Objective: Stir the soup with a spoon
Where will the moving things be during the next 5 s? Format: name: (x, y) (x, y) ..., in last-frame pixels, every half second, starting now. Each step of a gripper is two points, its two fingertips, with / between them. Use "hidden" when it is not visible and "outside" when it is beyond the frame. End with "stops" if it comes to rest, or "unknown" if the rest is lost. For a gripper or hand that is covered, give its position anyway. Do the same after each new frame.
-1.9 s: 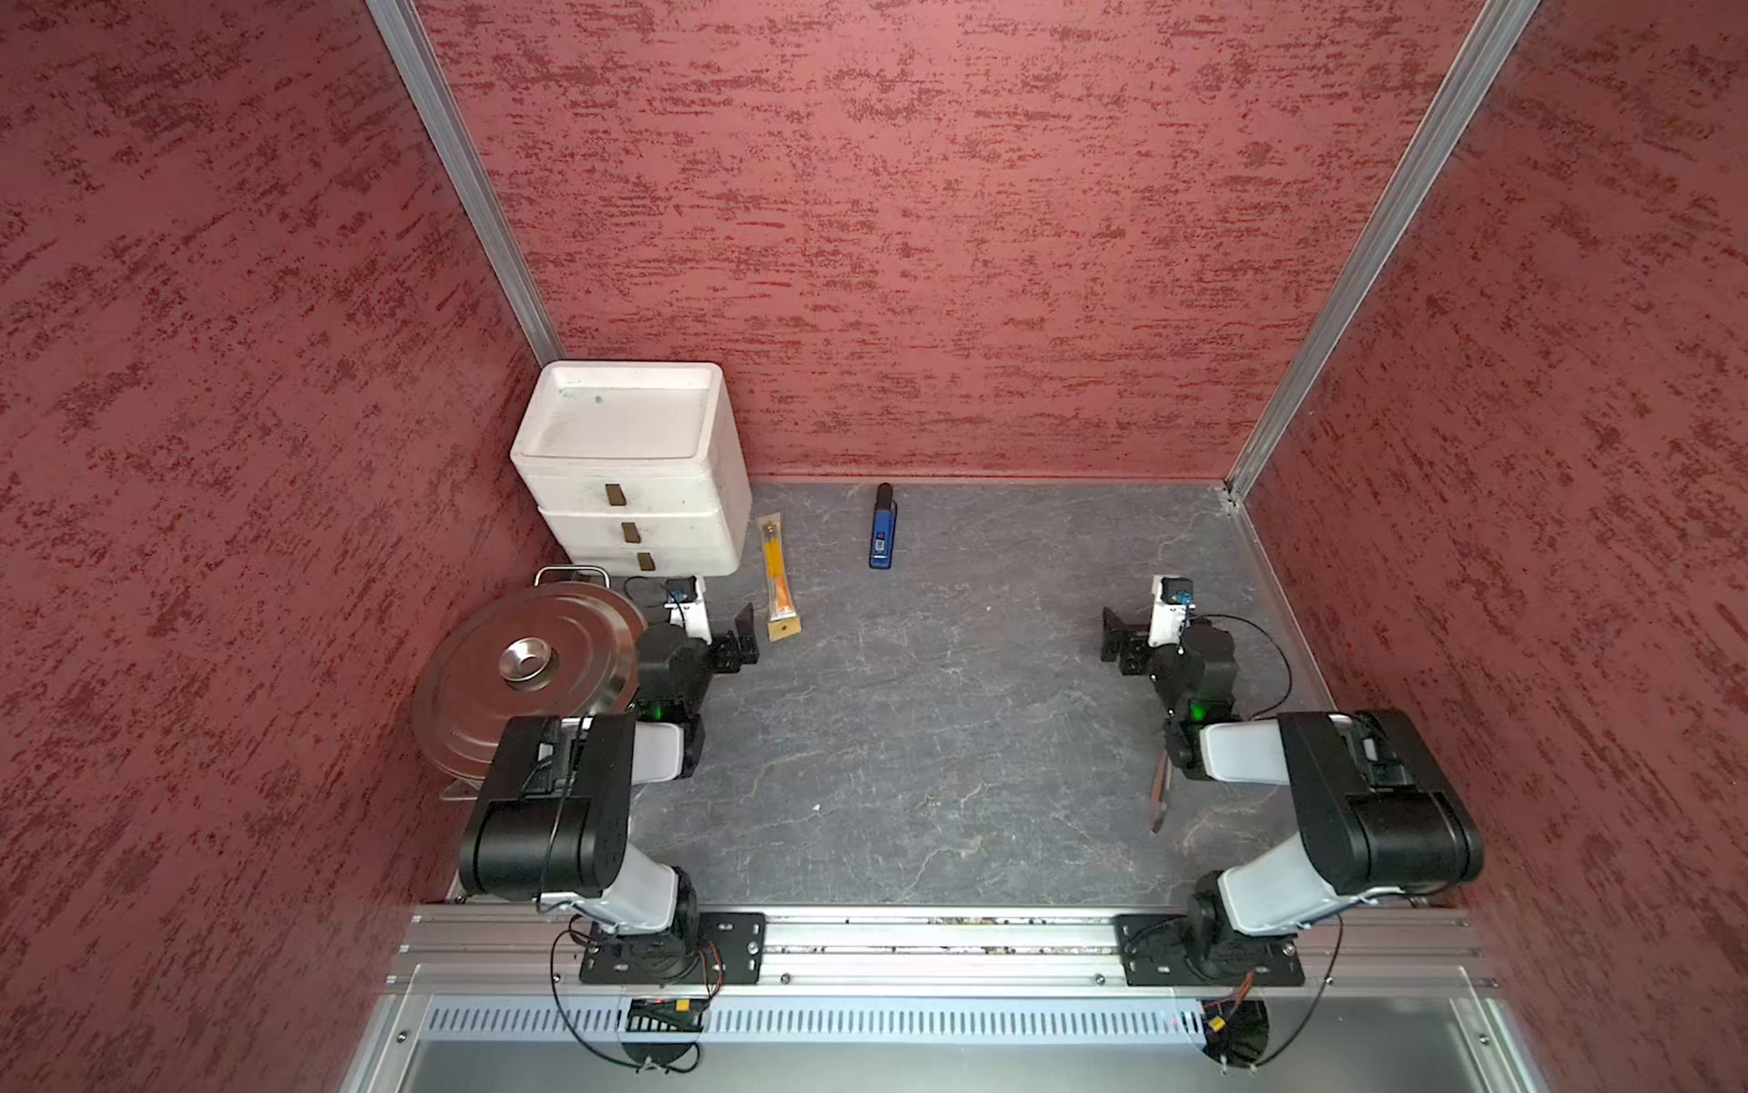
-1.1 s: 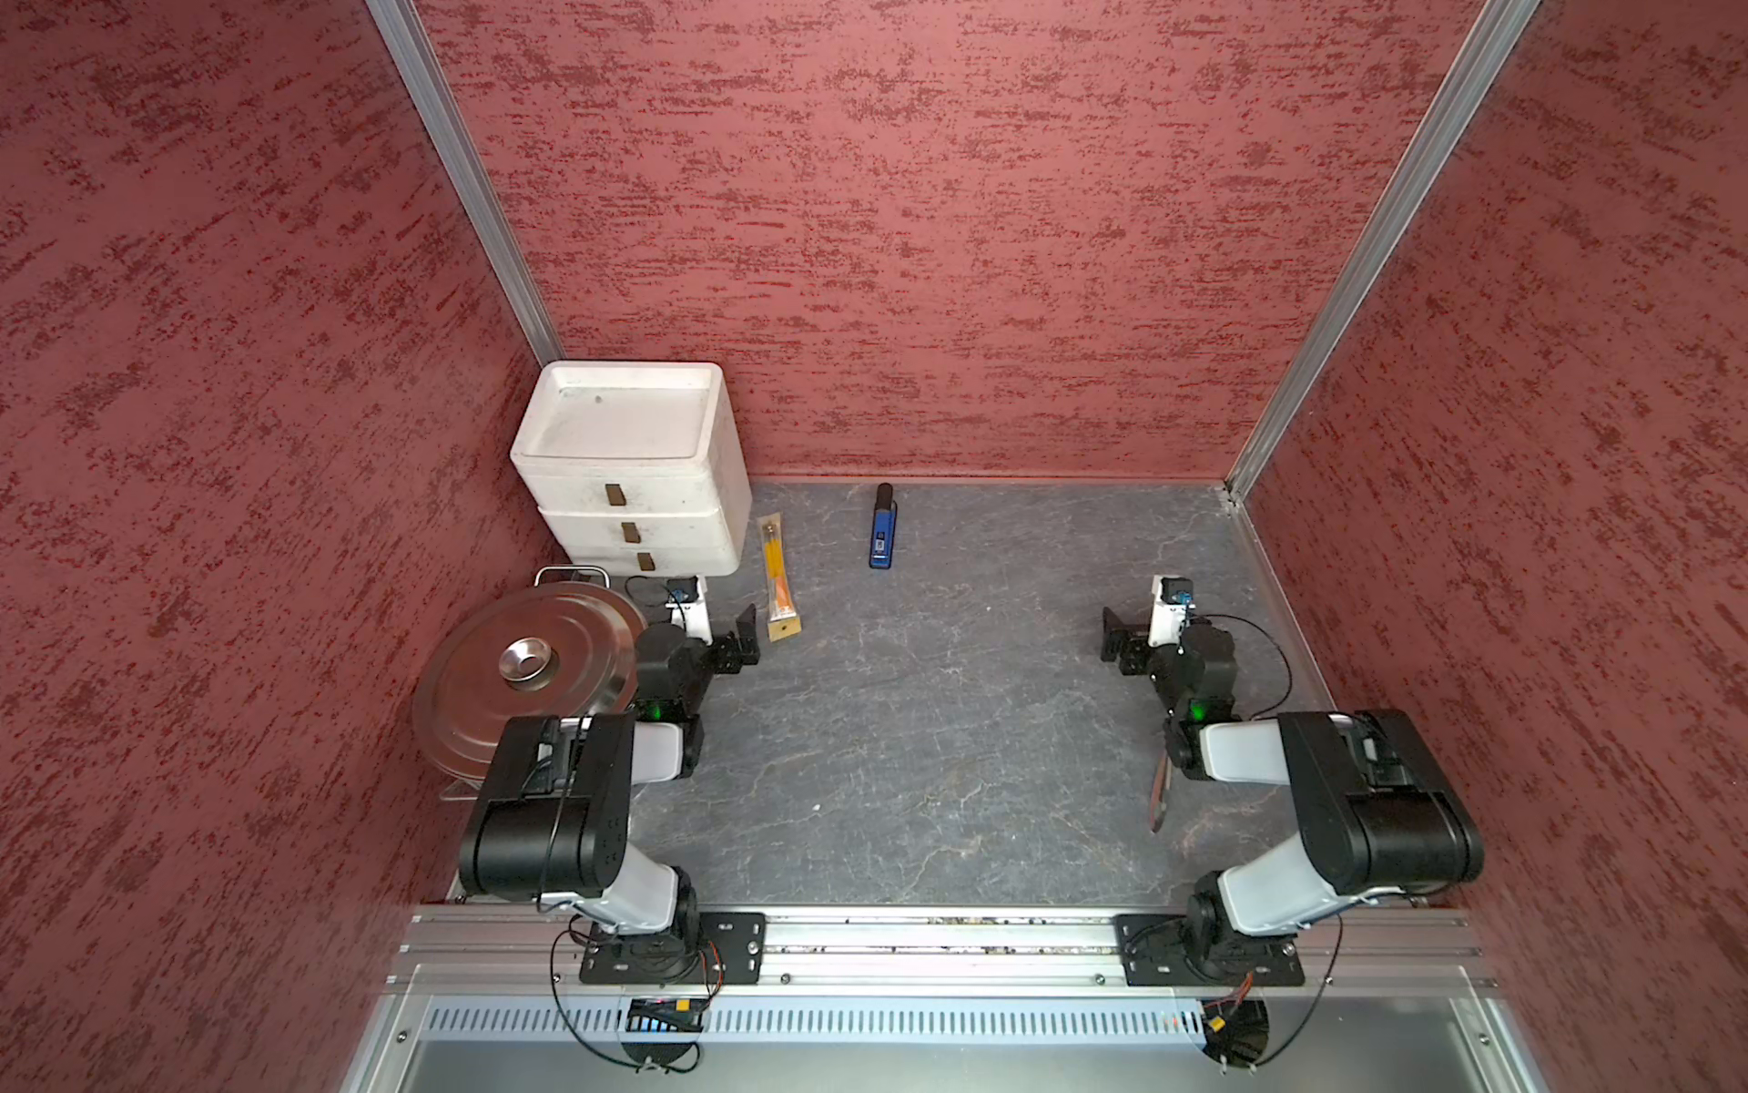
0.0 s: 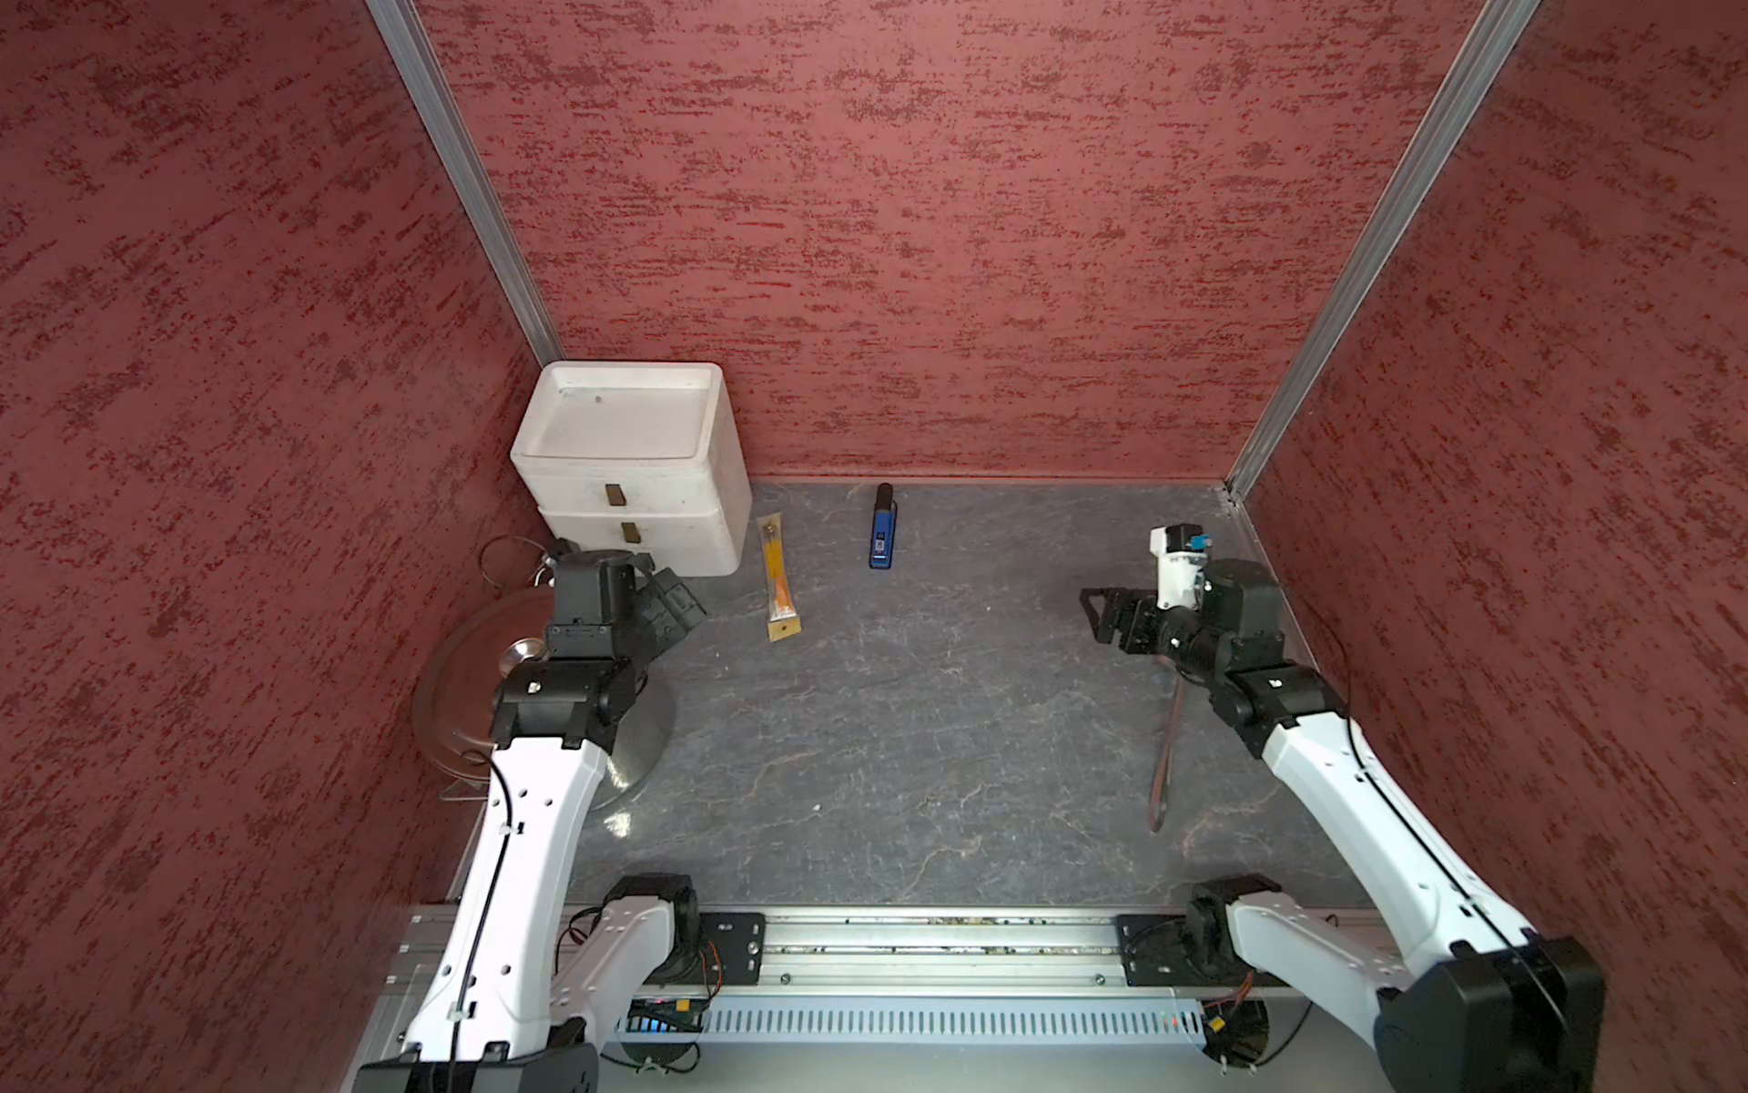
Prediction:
steel stock pot: (549, 700) (549, 700) (549, 700) (549, 700) (549, 700) (549, 700) (549, 700) (549, 700) (551, 703) (606, 713) (748, 743)
steel pot lid with knob: (530, 680) (530, 680) (530, 680) (530, 680) (530, 680) (530, 680) (530, 680) (530, 680) (534, 684) (590, 697) (737, 727)
robot's left gripper: (611, 639)/(680, 591) (563, 662)/(631, 598) (530, 712)/(600, 642) (548, 613)/(605, 552) (568, 579)/(585, 533) (576, 563)/(588, 525) (578, 571)/(590, 535) (589, 574)/(596, 553) (611, 576)/(613, 570) (698, 599)/(703, 594) (861, 666)/(868, 662)
robot's right gripper: (1081, 594)/(1135, 596) (1023, 604)/(1070, 603) (991, 592)/(1034, 591) (1001, 608)/(1036, 608) (1019, 607)/(1047, 609) (1023, 618)/(1049, 621) (1022, 617)/(1047, 619) (1020, 616)/(1044, 618) (1019, 619)/(1041, 621) (1015, 617)/(1036, 619) (1061, 599)/(1083, 605)

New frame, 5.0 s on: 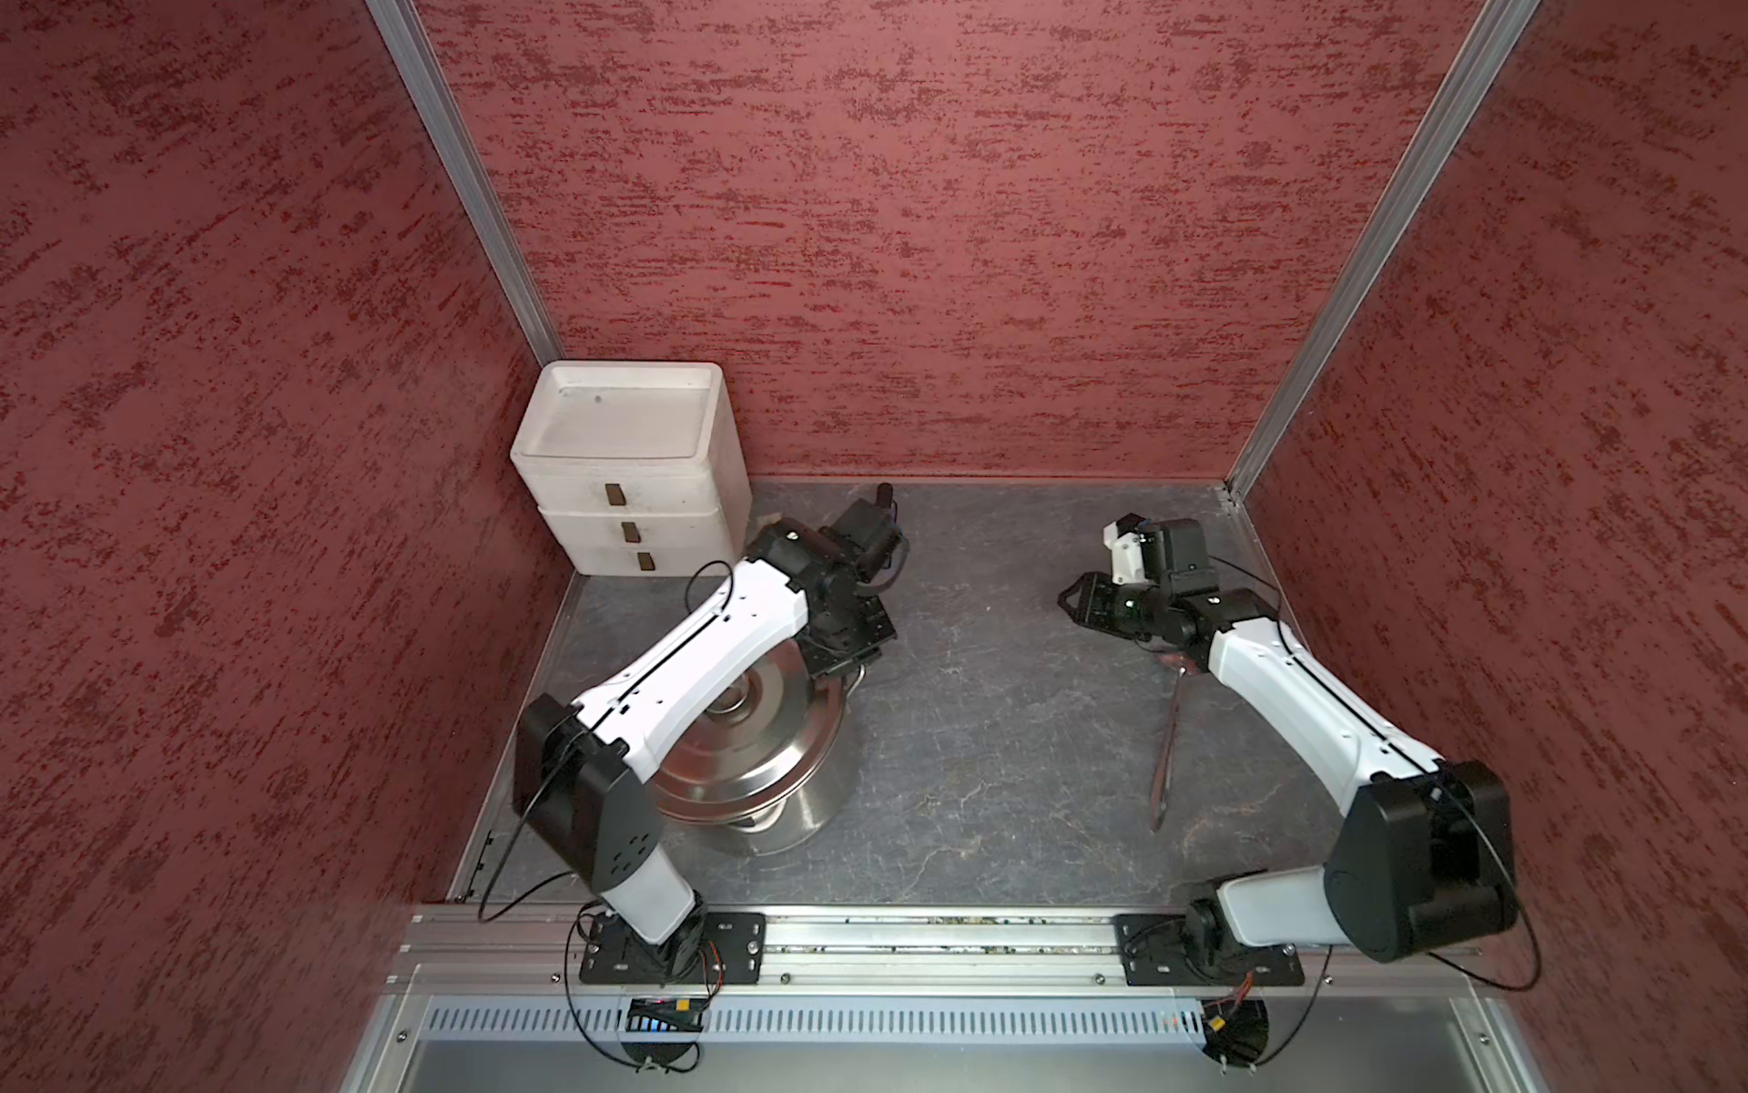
steel stock pot: (748, 743) (885, 693) (912, 686) stops
steel pot lid with knob: (737, 727) (879, 672) (908, 666) (909, 669) (909, 669) (909, 669) (909, 669) (914, 667) (974, 594) (1085, 548) (1080, 554)
robot's left gripper: (861, 666)/(867, 662) (1029, 657)/(1036, 656) (1025, 673)/(1072, 669) (974, 569)/(1054, 581) (691, 578)/(757, 543) (660, 603)/(728, 563) (659, 604)/(727, 563) (656, 604)/(723, 563) (634, 592)/(705, 550) stops
robot's right gripper: (1061, 599)/(1083, 606) (1103, 596)/(1126, 605) (1113, 597)/(1146, 610) (1083, 587)/(1125, 590) (932, 669)/(960, 630) (889, 669)/(917, 625) (884, 666)/(907, 622) (891, 657)/(912, 621) (938, 596)/(965, 565) (1094, 509)/(1133, 504) (1067, 549)/(1100, 552)

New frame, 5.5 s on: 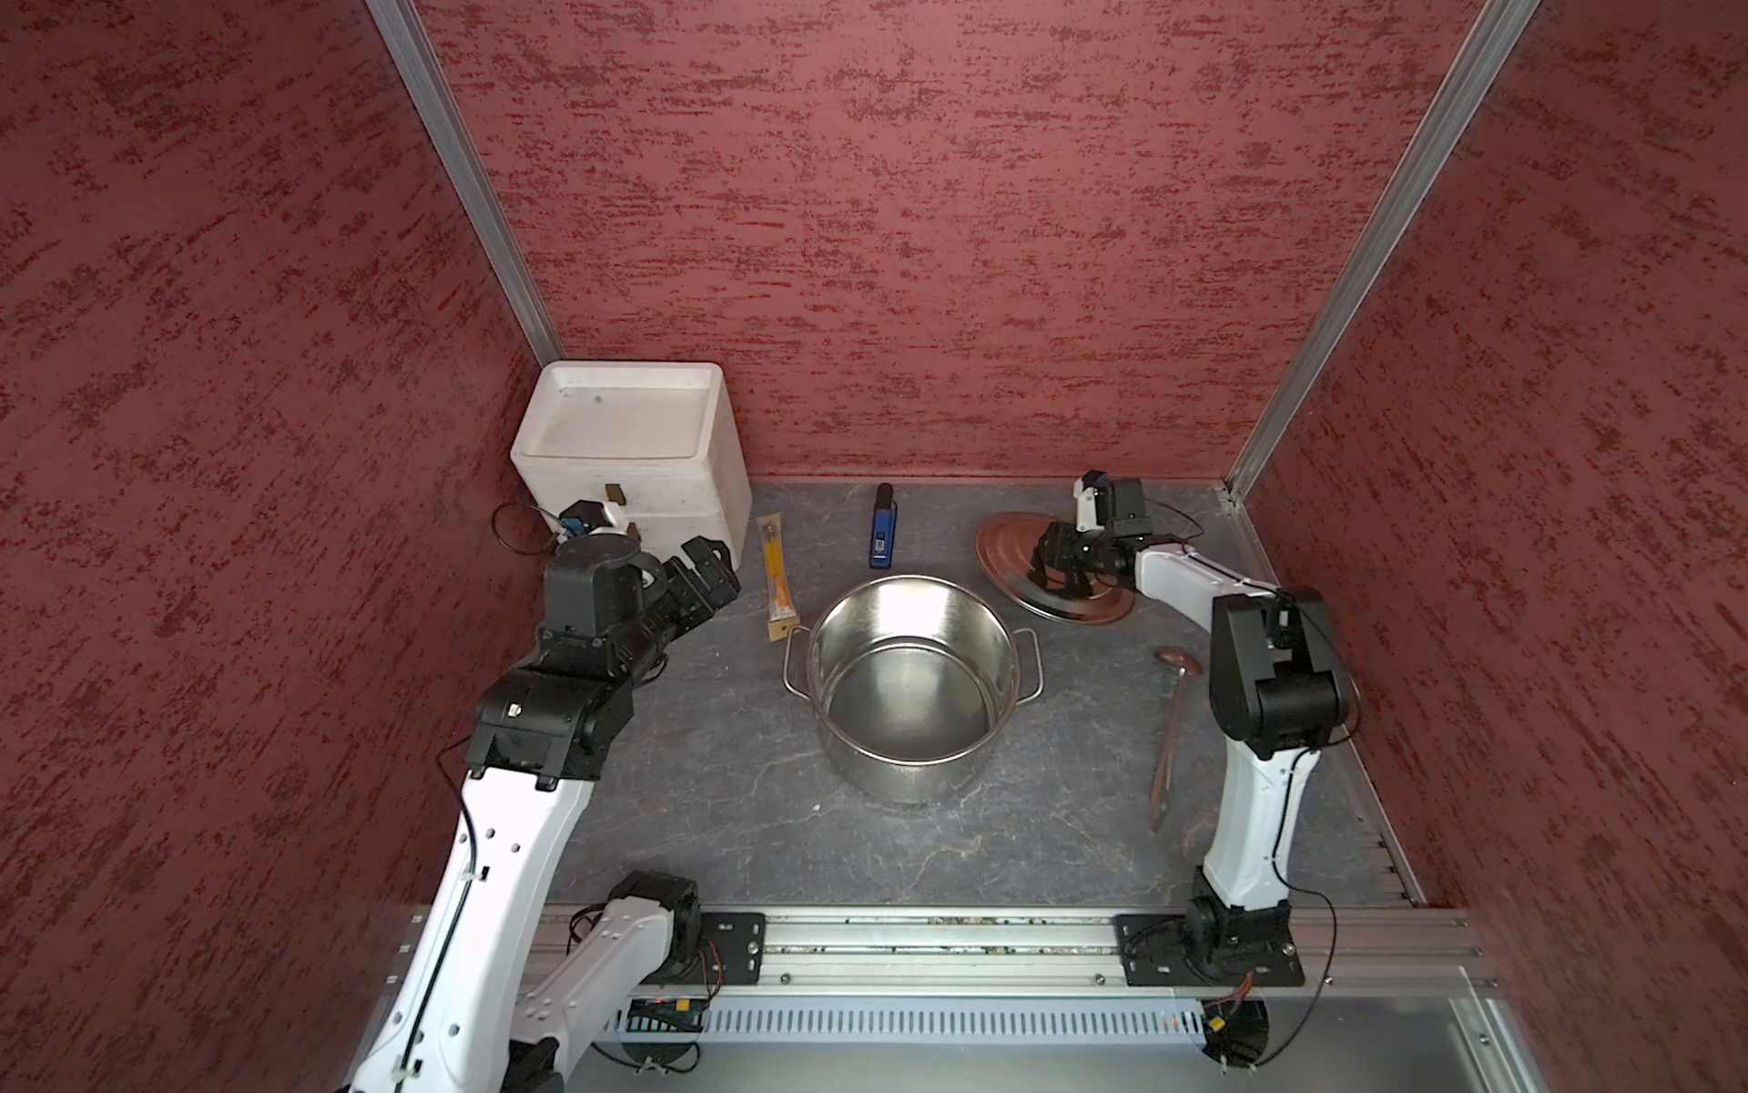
long metal spoon: (1169, 732) (1169, 732) (1169, 732) (1169, 732) (1169, 732) (1169, 732) (1169, 732) (1167, 723) (1126, 605) (1030, 592) (1007, 602)
robot's left gripper: (655, 590)/(724, 548) (648, 585)/(718, 543) (639, 585)/(714, 547) (660, 549)/(740, 533) (730, 529)/(803, 549) (780, 540)/(842, 576) (806, 545)/(864, 588) (844, 554)/(896, 614) (924, 586)/(947, 674) (1001, 663)/(994, 727) (1028, 687)/(1022, 732)
robot's right gripper: (1043, 541)/(1075, 546) (1026, 546)/(1060, 554) (1025, 560)/(1066, 569) (1133, 595)/(1178, 616) (1153, 709)/(1191, 738) (1154, 716)/(1181, 740) (1156, 713)/(1170, 726) (1167, 707)/(1169, 709) (1143, 574)/(1144, 576) (999, 562)/(1000, 564) (968, 594)/(968, 596)

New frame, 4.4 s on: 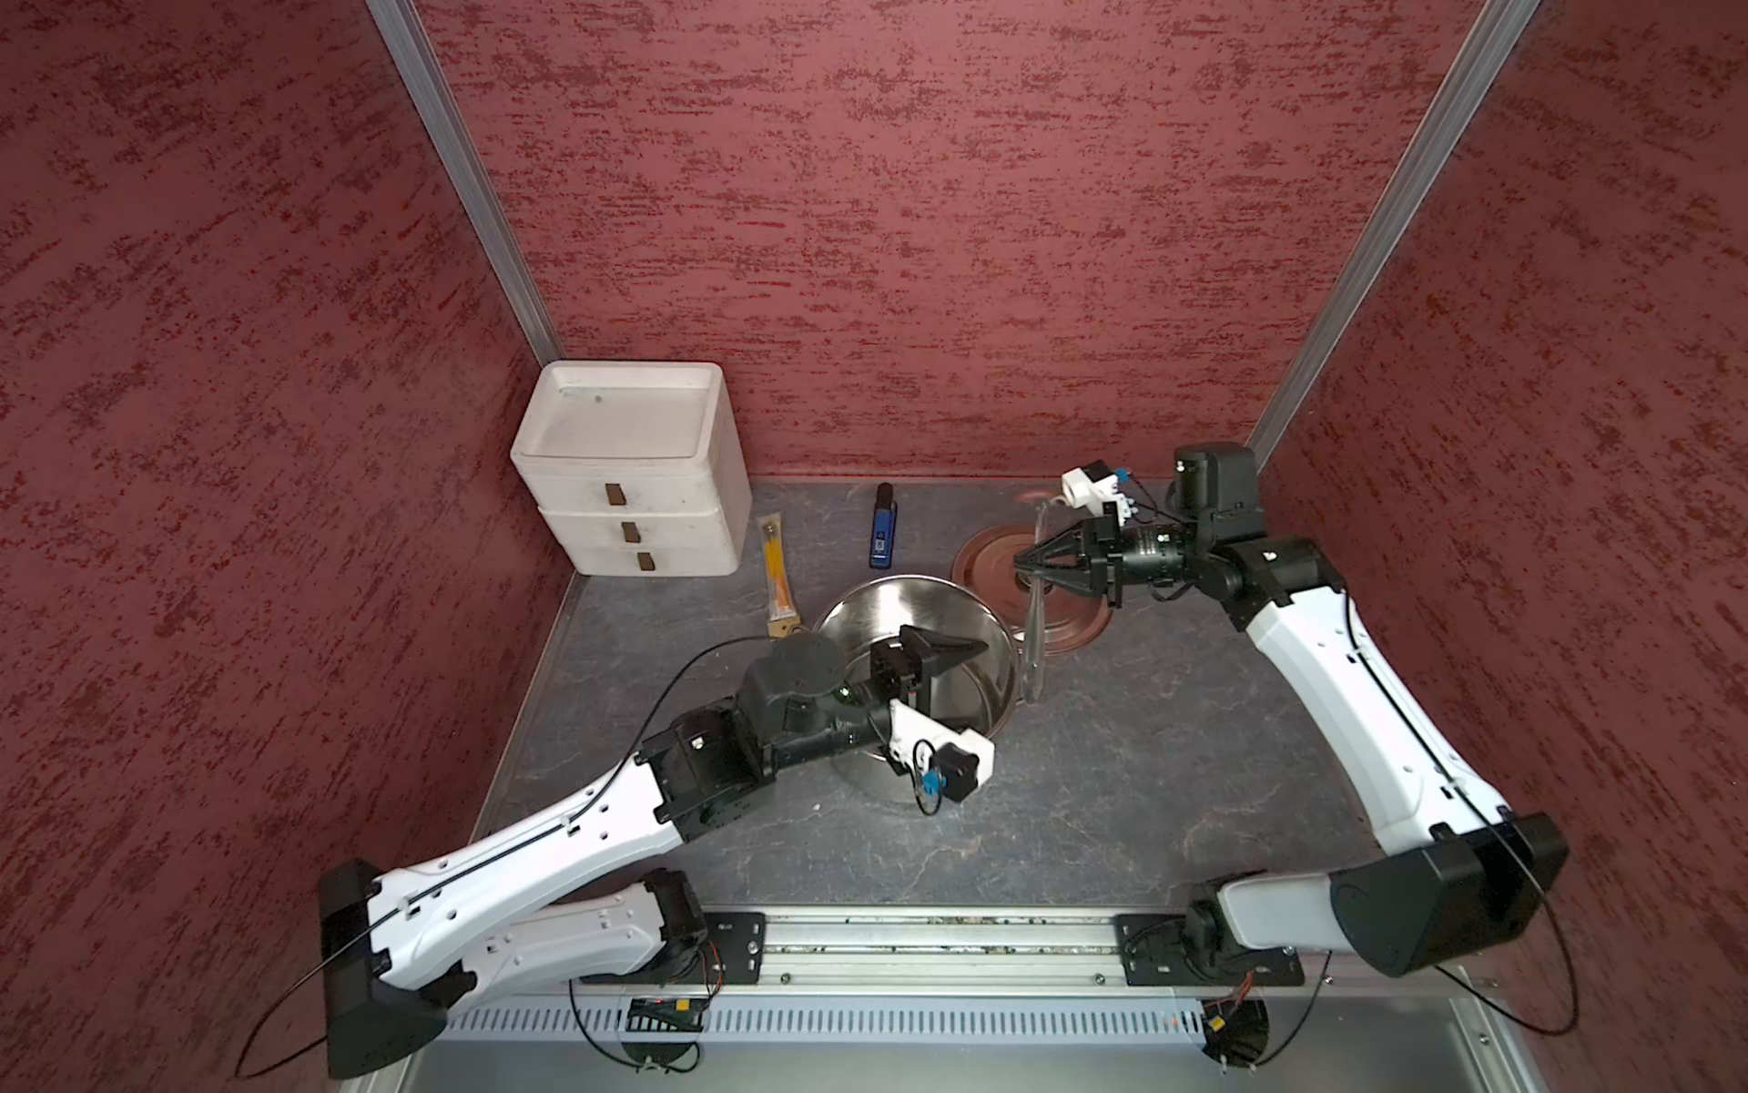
long metal spoon: (1035, 590) (1012, 600) (988, 610) (979, 618) (974, 625) (942, 649) (901, 684) (870, 681) (864, 661) (911, 644) (953, 669)
robot's left gripper: (986, 647)/(981, 721) (1029, 688)/(1022, 733) (965, 660)/(977, 715) (1000, 672)/(998, 719) (1015, 697)/(1015, 699) (982, 633)/(983, 637) (919, 627)/(921, 630) (894, 617)/(897, 618) (878, 571)/(881, 572) (945, 542)/(948, 543) (1044, 590)/(1046, 592)
robot's right gripper: (1016, 561)/(1017, 563) (968, 593)/(968, 595) (957, 589)/(958, 591) (946, 603)/(947, 605) (945, 608)/(945, 610) (964, 611)/(983, 639) (1043, 606)/(1088, 624) (1050, 606)/(1102, 618) (1064, 609)/(1117, 620) (1088, 620)/(1143, 633) (1102, 623)/(1157, 639)

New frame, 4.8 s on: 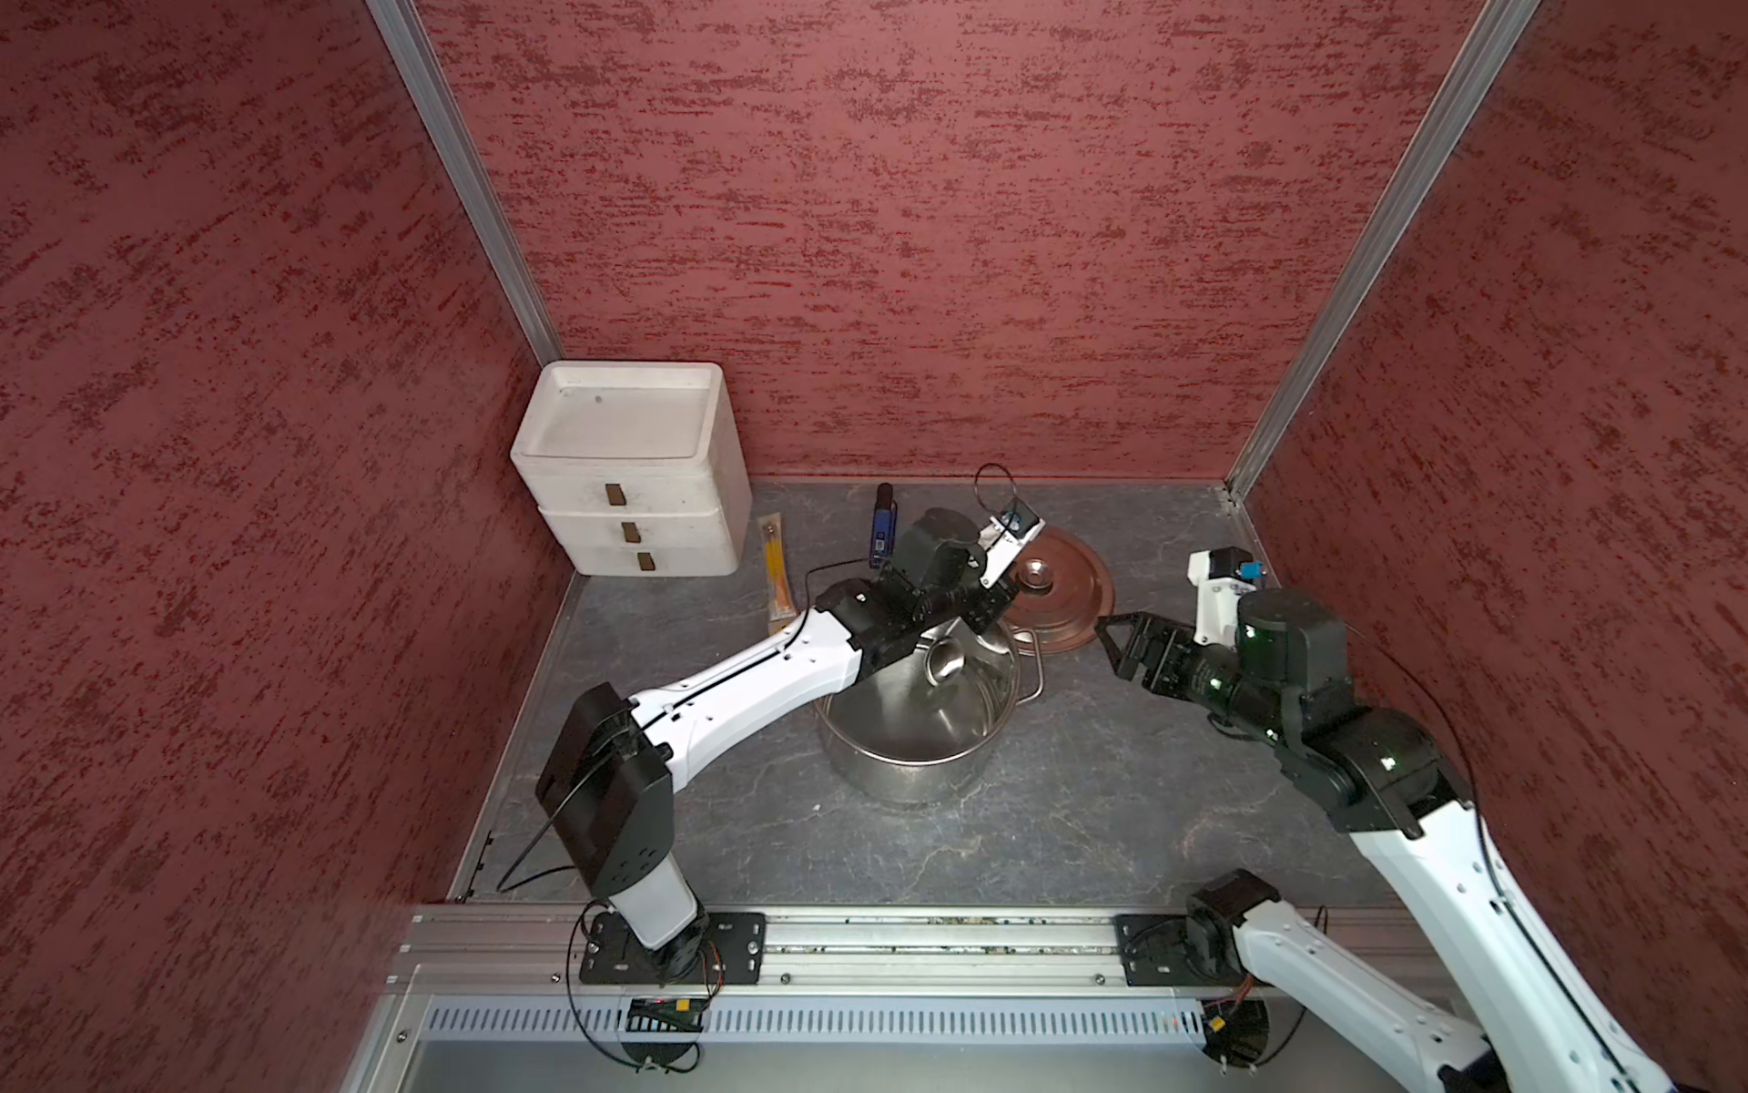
long metal spoon: (953, 650) (952, 696) (923, 720) (855, 679) (891, 643) (975, 669) (955, 719) (885, 705) (877, 655) (954, 658) (955, 700)
robot's left gripper: (1010, 562)/(1012, 564) (1060, 647)/(1061, 649) (965, 678)/(967, 680) (868, 599)/(870, 601) (927, 534)/(929, 536) (1043, 583)/(1045, 585) (1032, 673)/(1033, 676) (910, 626)/(912, 628) (906, 552)/(908, 553) (1030, 564)/(1032, 566) (1052, 666)/(1053, 669)

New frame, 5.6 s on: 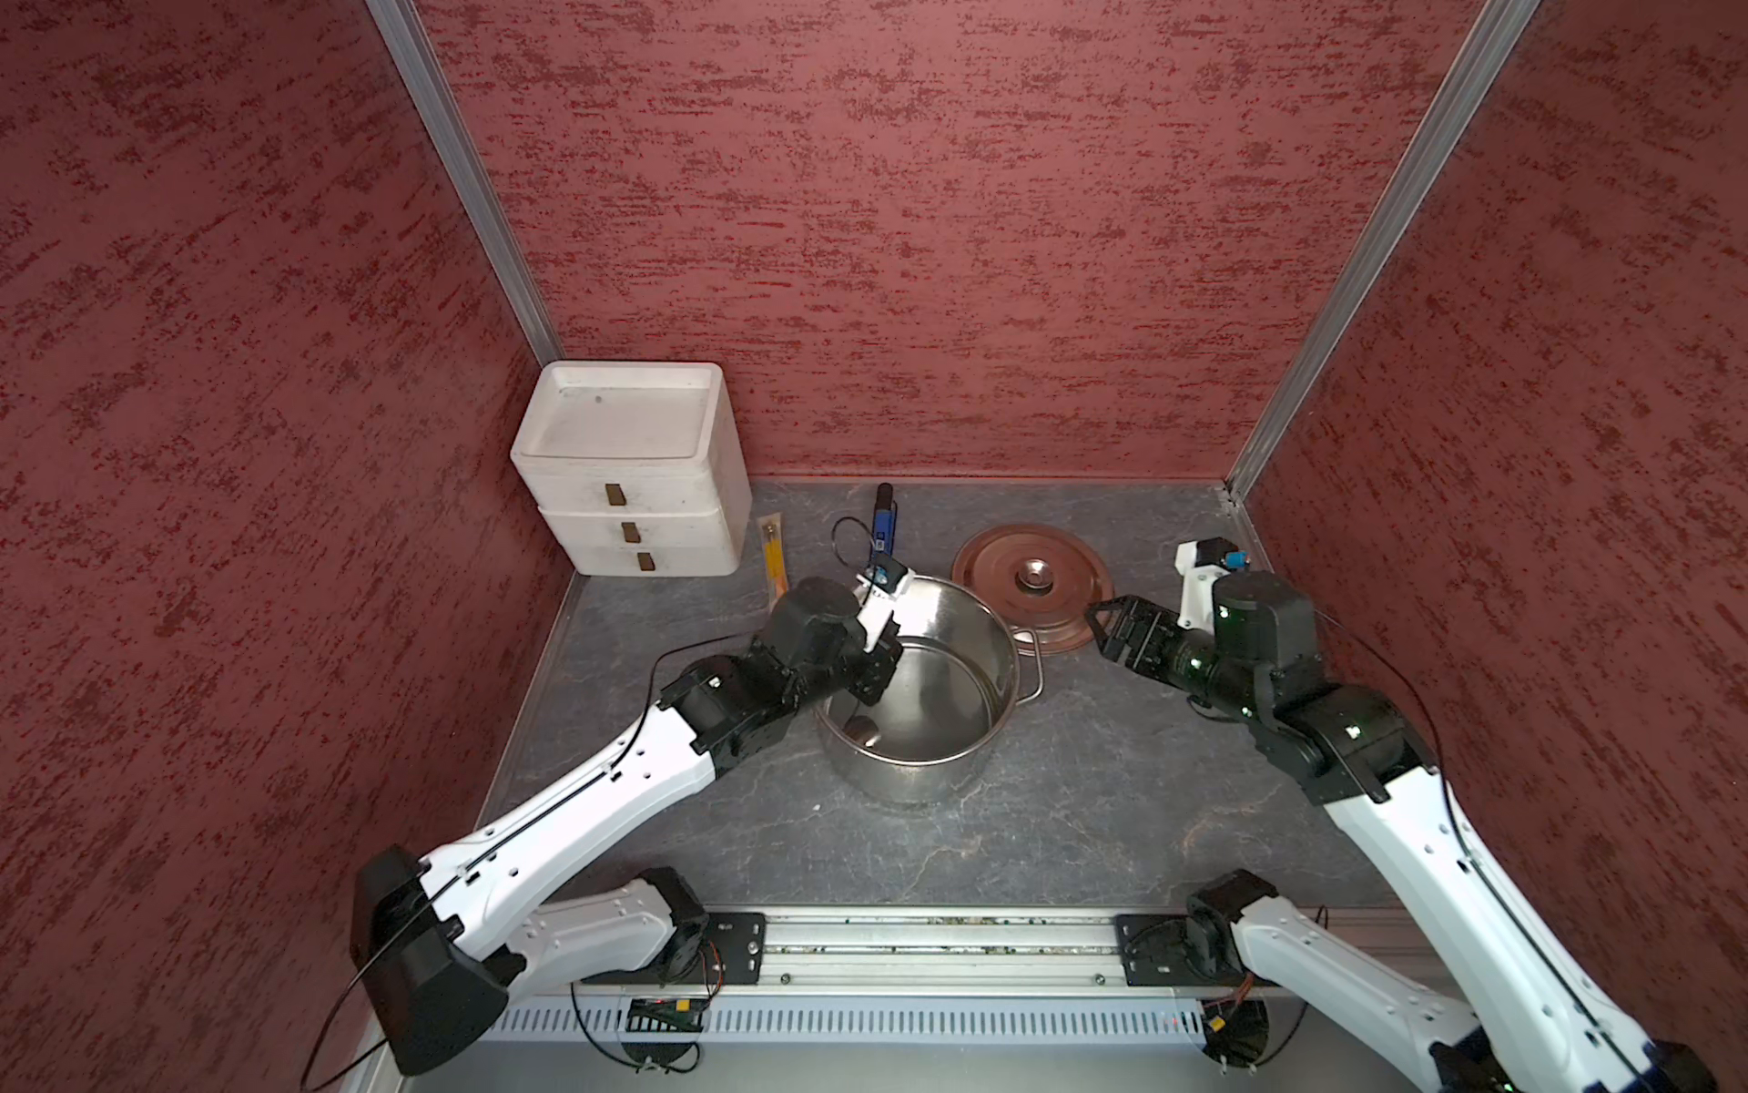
long metal spoon: (866, 708) (847, 667) (916, 636) (986, 691) (923, 730) (865, 681) (906, 647) (947, 675) (930, 722) (852, 682) (871, 634)
robot's left gripper: (896, 628)/(898, 630) (872, 570)/(875, 571) (953, 539)/(956, 541) (1042, 611)/(1044, 614) (971, 659)/(972, 662) (873, 591)/(875, 592) (937, 539)/(939, 541) (1049, 613)/(1051, 616) (987, 670)/(988, 673) (862, 596)/(864, 597) (913, 532)/(915, 534)

